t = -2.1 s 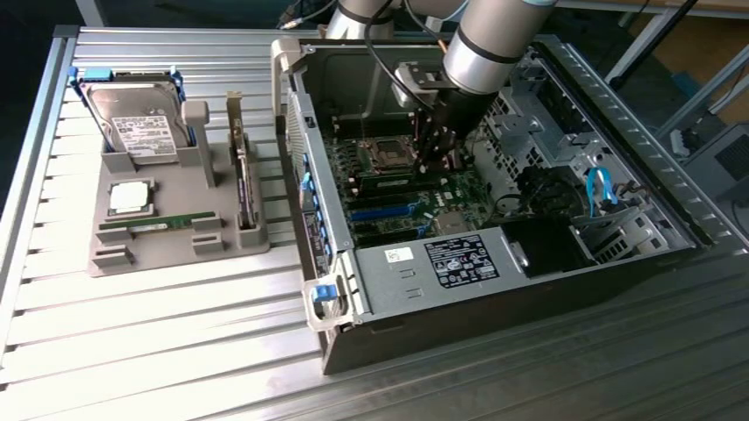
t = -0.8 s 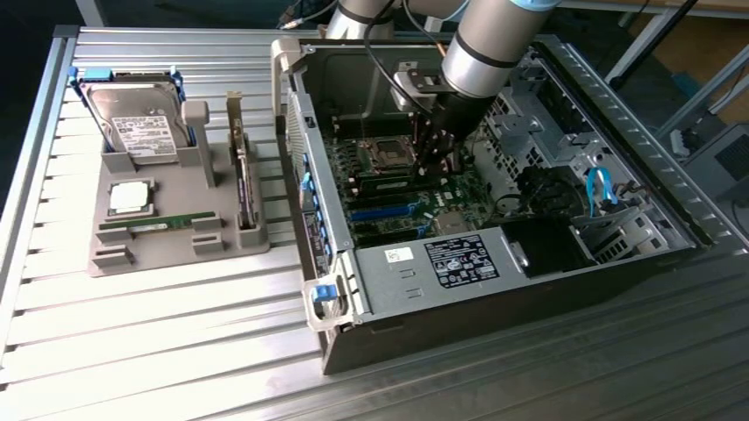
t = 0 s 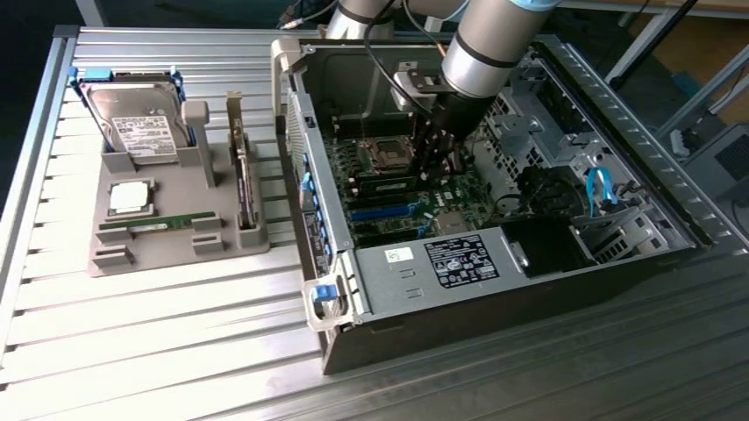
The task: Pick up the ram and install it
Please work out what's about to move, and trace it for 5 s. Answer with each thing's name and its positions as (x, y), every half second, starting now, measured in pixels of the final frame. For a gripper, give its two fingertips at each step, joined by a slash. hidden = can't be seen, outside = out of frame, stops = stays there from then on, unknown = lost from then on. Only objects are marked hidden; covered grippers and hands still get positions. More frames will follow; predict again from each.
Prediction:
gripper: (398, 180)/(402, 192) (398, 180)/(402, 192) (398, 179)/(403, 191) (400, 174)/(405, 186) (403, 168)/(408, 180) (405, 164)/(410, 176) (408, 159)/(413, 171) (411, 151)/(417, 164) (414, 146)/(419, 159) stops

